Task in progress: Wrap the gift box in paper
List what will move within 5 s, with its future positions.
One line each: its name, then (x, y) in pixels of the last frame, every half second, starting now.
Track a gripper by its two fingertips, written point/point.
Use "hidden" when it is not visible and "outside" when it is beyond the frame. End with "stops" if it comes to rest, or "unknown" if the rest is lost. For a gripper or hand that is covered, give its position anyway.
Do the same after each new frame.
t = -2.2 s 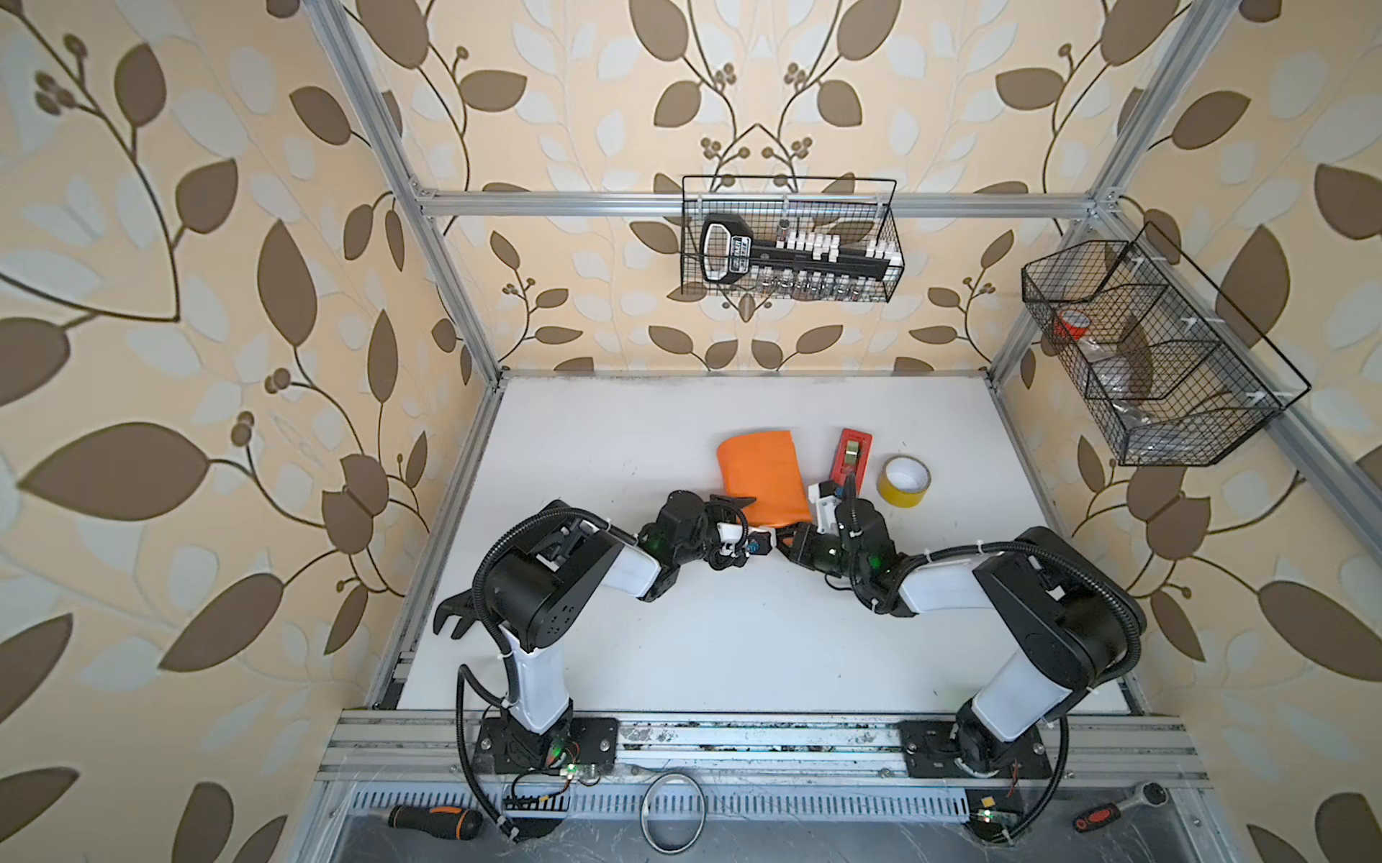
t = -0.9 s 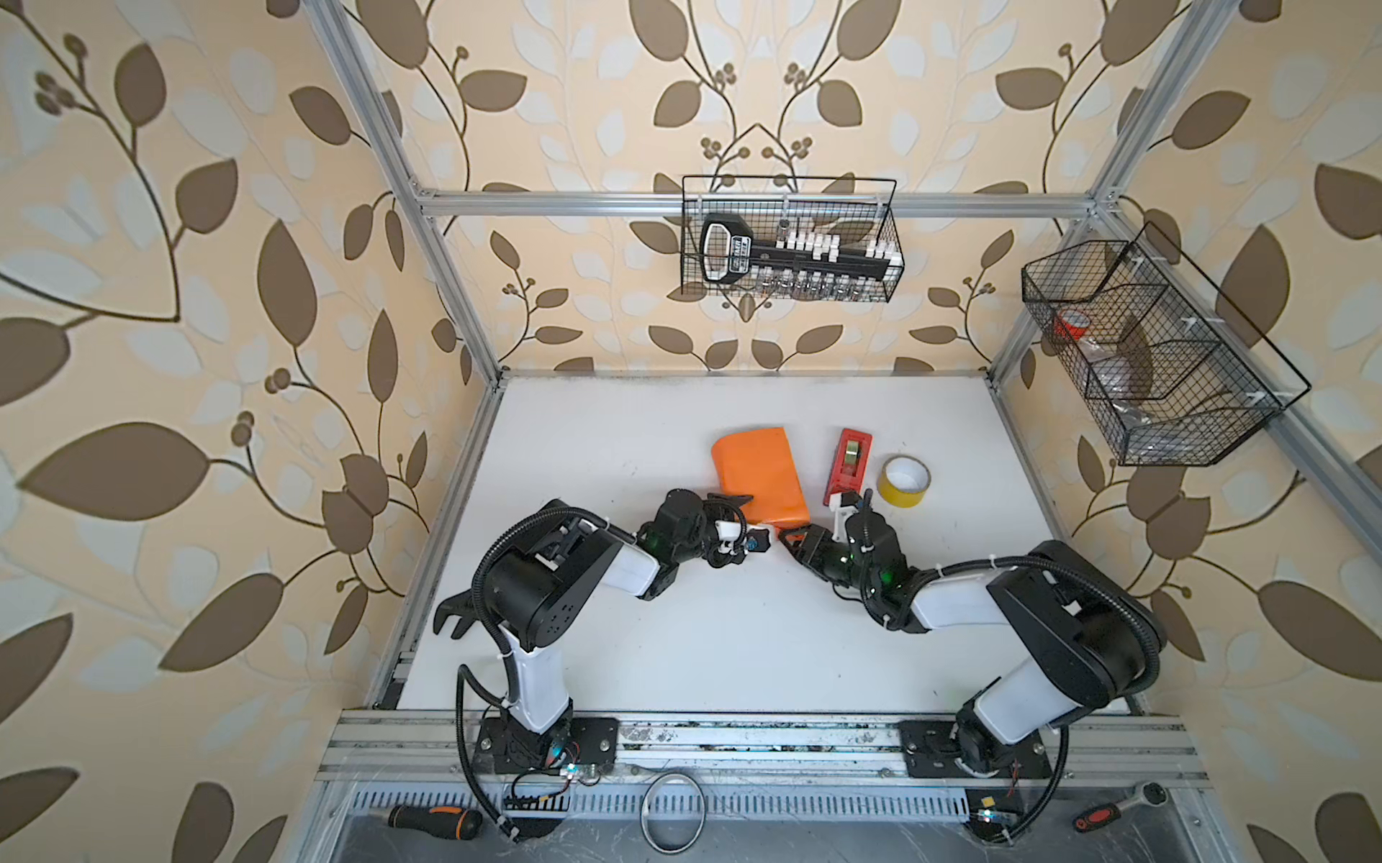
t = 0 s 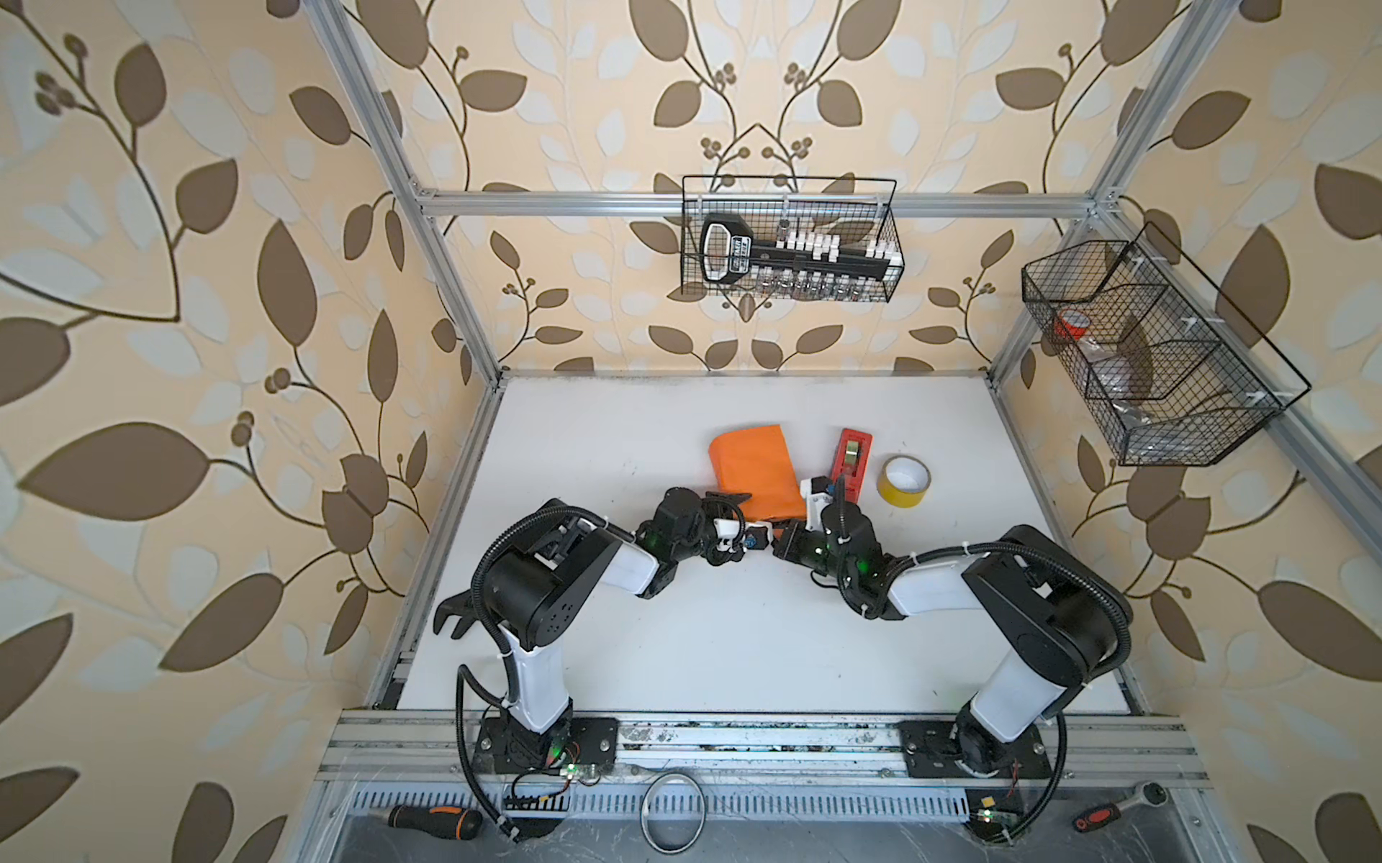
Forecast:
left gripper: (751, 494)/(743, 503) (751, 494)/(743, 503) (746, 474)/(735, 493) (744, 462)/(728, 486) (746, 462)/(724, 482) (747, 462)/(721, 479) (747, 463)/(720, 479) (747, 464)/(719, 479) (747, 465)/(719, 479) (747, 462)/(719, 476) (745, 447)/(719, 465)
right gripper: (769, 526)/(775, 548) (775, 535)/(782, 550) (787, 491)/(797, 512) (792, 467)/(803, 492) (786, 476)/(799, 498) (780, 485)/(793, 505) (774, 495)/(786, 514) (767, 505)/(778, 523) (762, 503)/(776, 521) (758, 488)/(777, 504) (754, 458)/(778, 474)

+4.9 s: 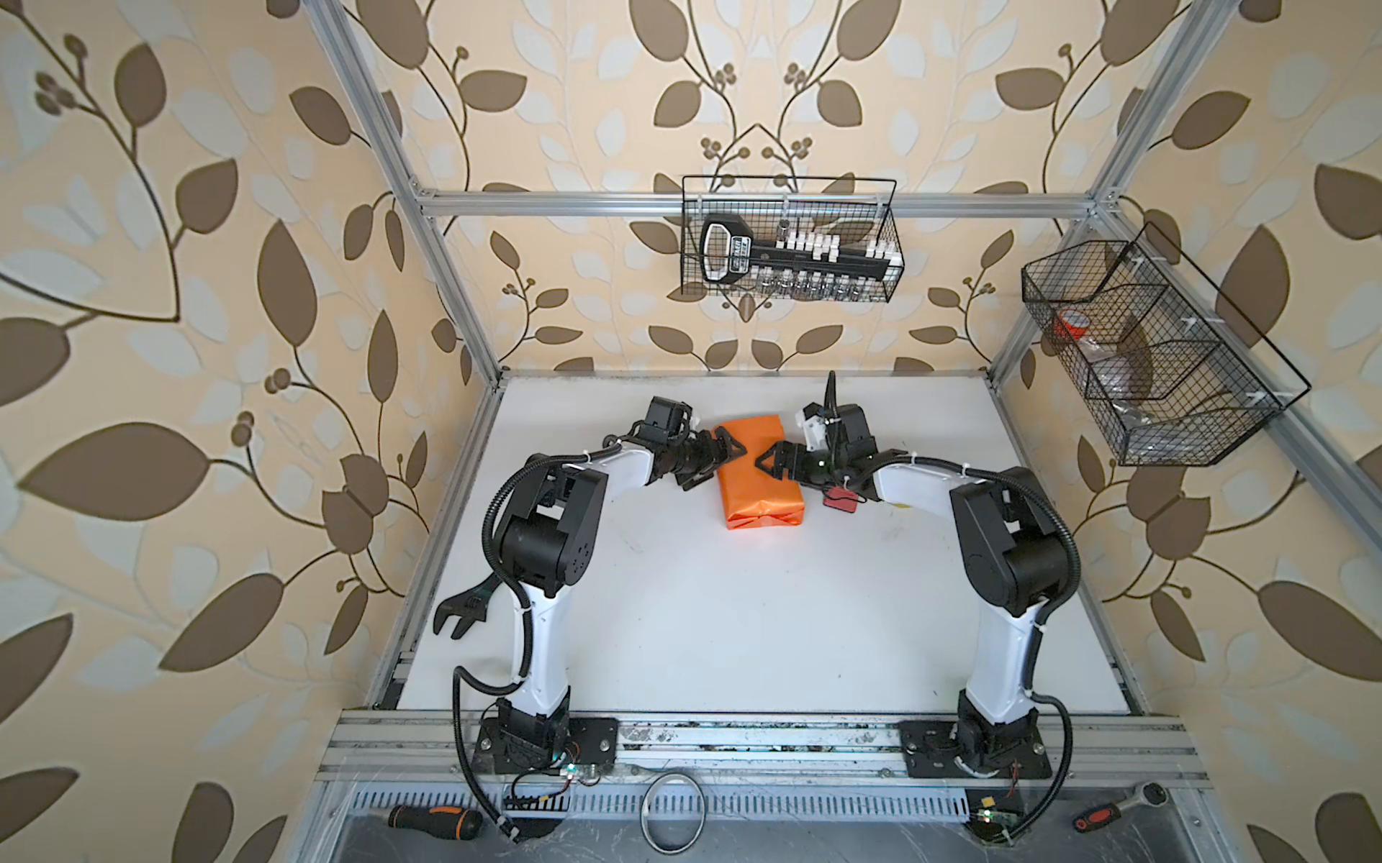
gift box in orange wrapping paper: (758, 472) (753, 468) (751, 462) (754, 479) (754, 505) (752, 505) (751, 504) (751, 503) (751, 505) stops
left gripper: (745, 451)/(719, 468) (747, 433)/(719, 455) (745, 419)/(715, 447) (749, 423)/(717, 453) (764, 460)/(730, 483) (741, 466)/(722, 486) (738, 475)/(725, 494) (747, 488)/(734, 505) stops
right gripper: (754, 462)/(777, 477) (754, 446)/(780, 461) (762, 434)/(788, 455) (764, 453)/(790, 475) (769, 485)/(792, 511) (772, 492)/(796, 521) (768, 488)/(793, 518) (760, 479)/(786, 507) (762, 485)/(786, 511) (764, 485)/(786, 513) (777, 501)/(797, 529)

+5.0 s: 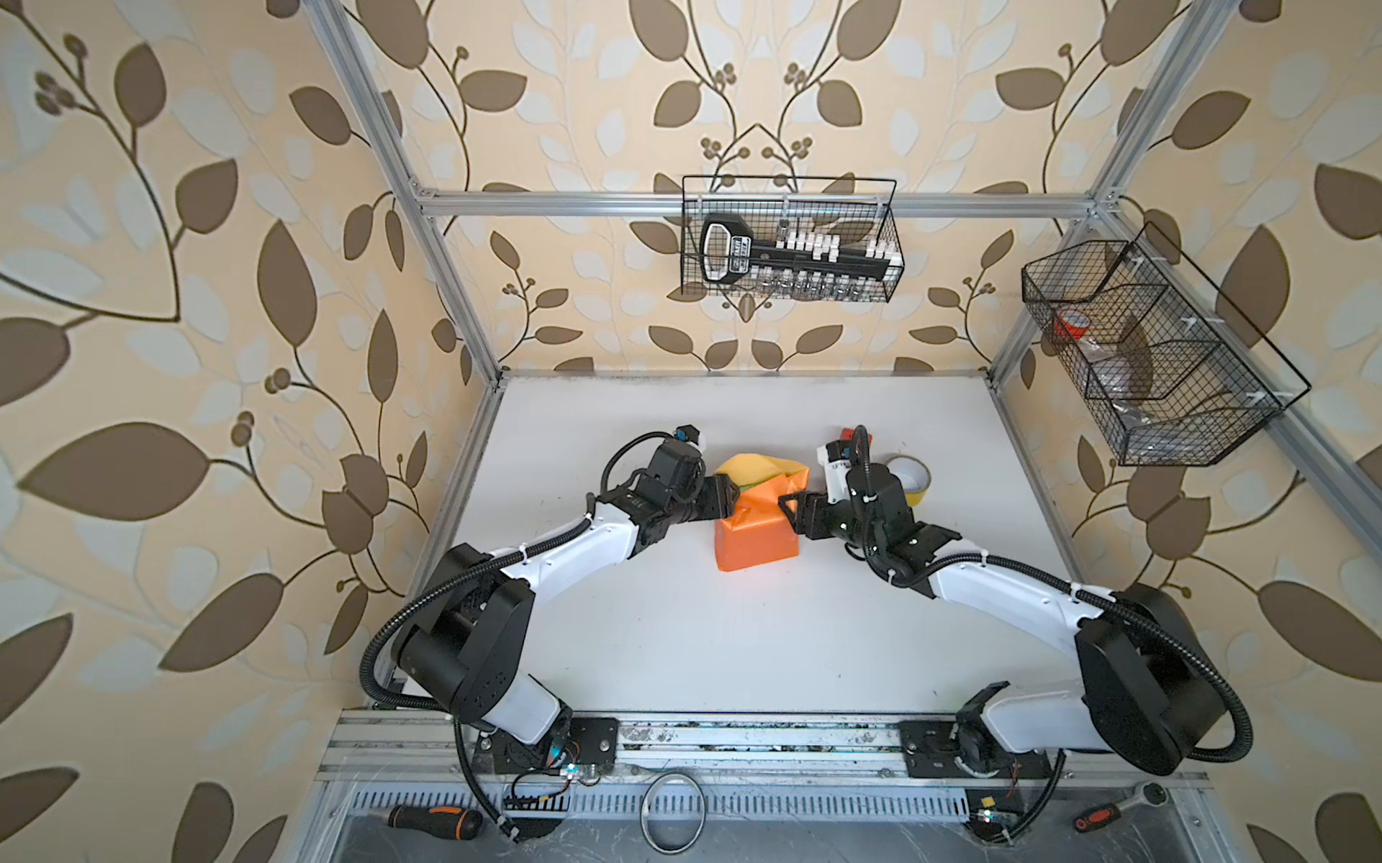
right gripper: (777, 501)/(797, 529) (777, 496)/(798, 524) (777, 492)/(799, 520) (780, 503)/(799, 531) (786, 500)/(801, 529) (792, 497)/(803, 527) (793, 496)/(801, 530) (786, 493)/(803, 525) (818, 474)/(838, 500) (798, 484)/(818, 507) (786, 489)/(807, 512)

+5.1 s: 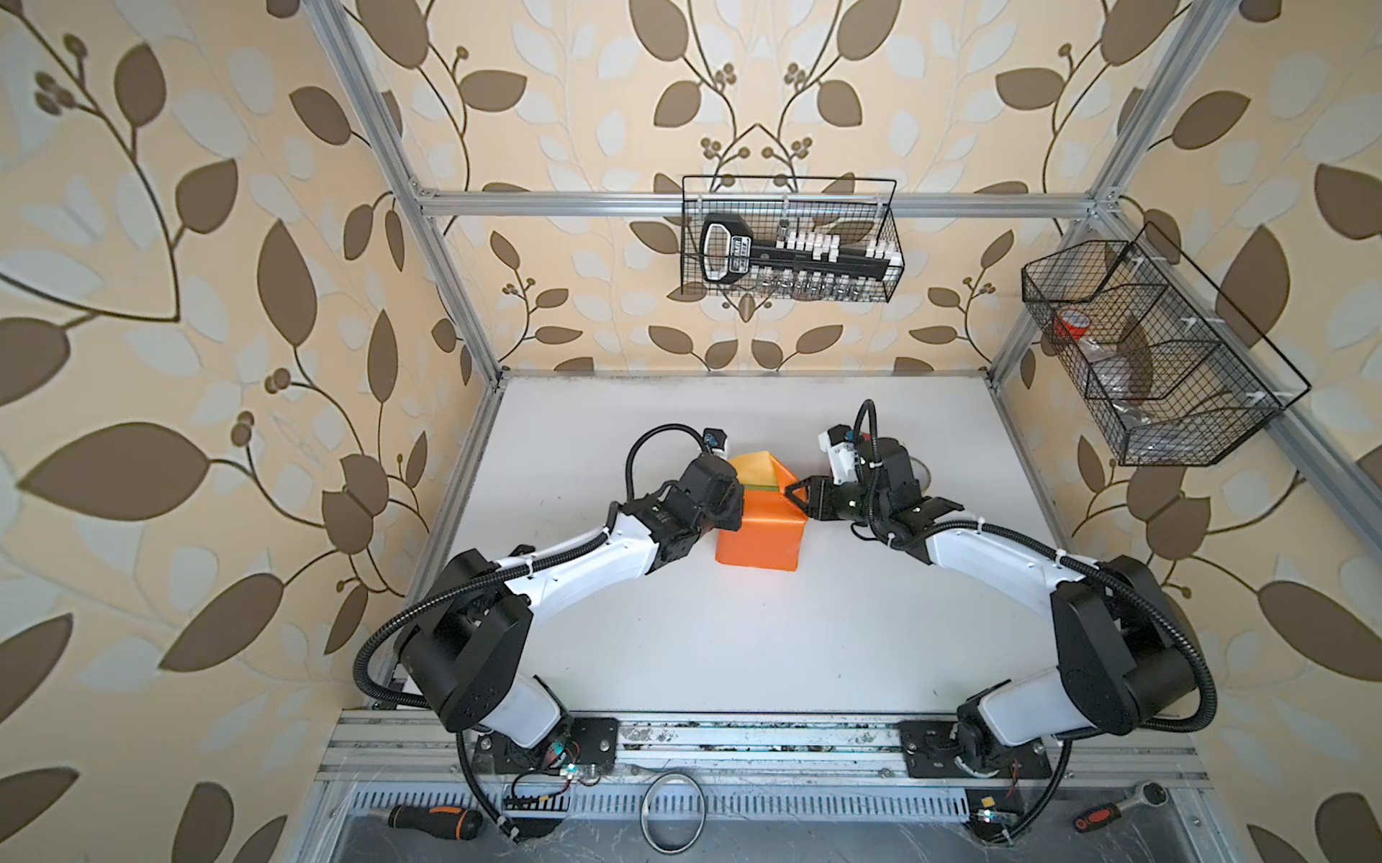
left gripper: (743, 496)/(736, 522) (743, 496)/(736, 522) (743, 496)/(736, 522) (743, 496)/(736, 522) (743, 496)/(736, 522) (743, 496)/(736, 522) (743, 496)/(736, 522) (743, 496)/(736, 522) (747, 497)/(738, 523) (722, 484)/(714, 512) (715, 478)/(707, 503)
right gripper: (784, 490)/(805, 513) (792, 490)/(813, 512) (812, 496)/(827, 516) (808, 498)/(825, 518) (803, 497)/(821, 517) (794, 495)/(814, 516) (787, 492)/(809, 515) (780, 483)/(803, 509) stops

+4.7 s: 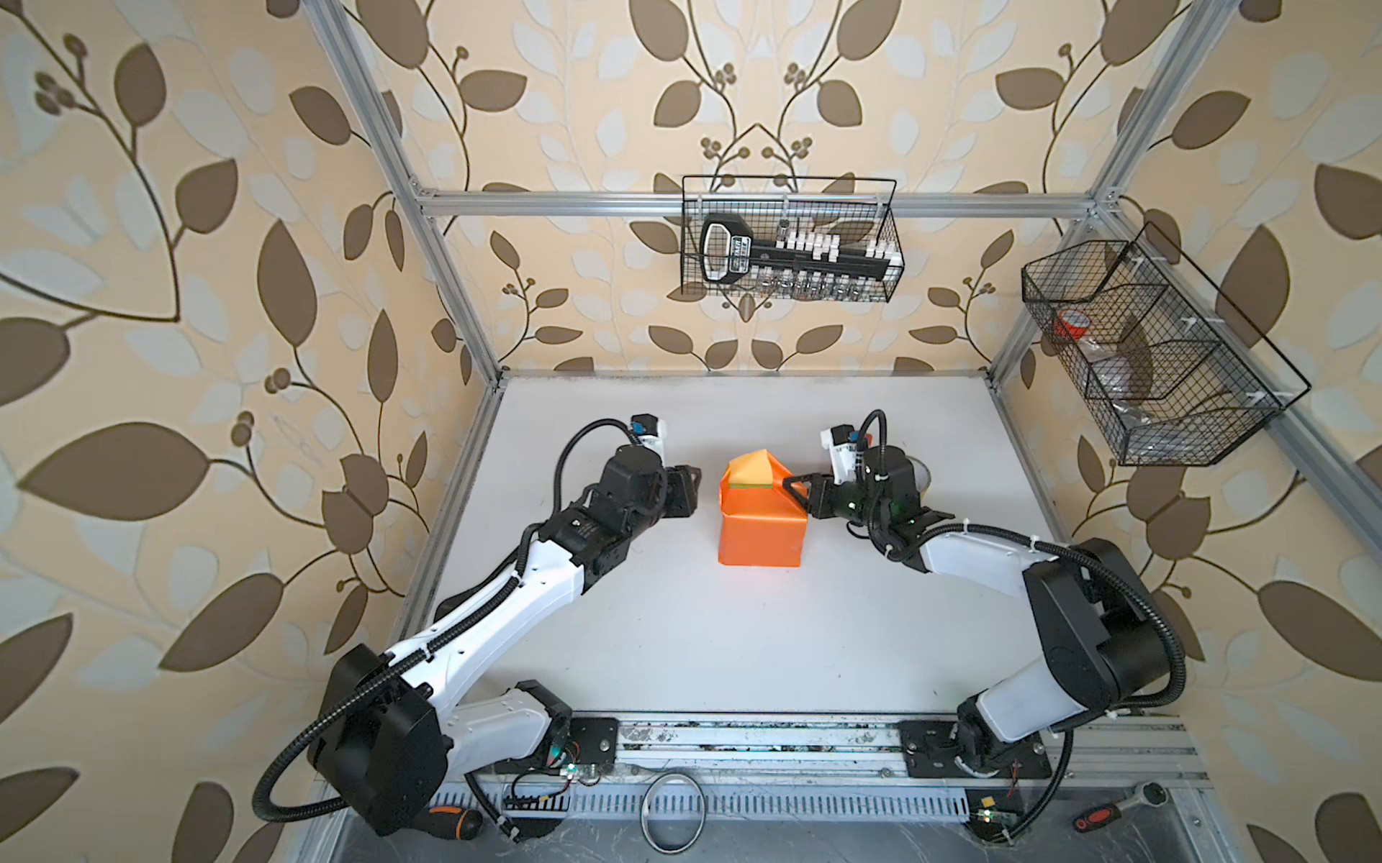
left gripper: (702, 475)/(695, 503) (723, 480)/(716, 503) (739, 484)/(729, 504) (745, 482)/(731, 503) (751, 479)/(730, 501) (755, 479)/(727, 499) (758, 479)/(723, 498) (755, 485)/(720, 507) (752, 489)/(719, 513) (760, 487)/(721, 509) (773, 483)/(726, 503)

